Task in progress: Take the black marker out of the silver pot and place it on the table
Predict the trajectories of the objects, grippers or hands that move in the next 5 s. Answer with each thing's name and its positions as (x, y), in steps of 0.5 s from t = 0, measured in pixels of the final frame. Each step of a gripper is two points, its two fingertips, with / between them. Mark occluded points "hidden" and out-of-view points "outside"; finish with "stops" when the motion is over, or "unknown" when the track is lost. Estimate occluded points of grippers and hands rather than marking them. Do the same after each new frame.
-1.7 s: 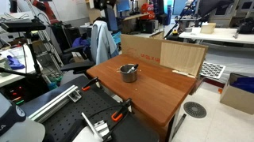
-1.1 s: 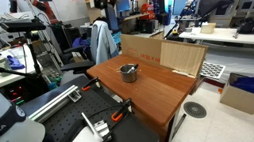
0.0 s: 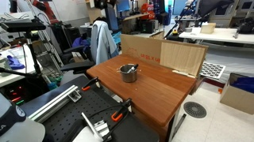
gripper: (165, 14)/(116, 30) (156, 32)/(117, 40) (158, 50)/(130, 48) (157, 56)/(137, 51) (151, 58)/(136, 51) (146, 63)/(134, 56) (142, 69)/(132, 62) (143, 67)/(133, 60) (142, 67)/(133, 61) (138, 67)/(135, 65) (138, 67)/(136, 65)

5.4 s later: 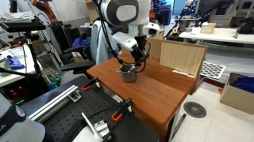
black and white marker: (131, 69) (137, 64) (151, 62) (157, 73) (162, 85) (162, 86) (161, 86) (157, 84) stops
gripper: (139, 66)/(137, 64) (145, 58)/(142, 57) (162, 56)/(159, 54) (167, 69)/(164, 67) (175, 81)/(171, 79) (174, 87)/(171, 85) (174, 87)/(169, 83) (178, 88)/(166, 78) (179, 88)/(166, 77) (185, 71)/(170, 63) (185, 57)/(170, 51)

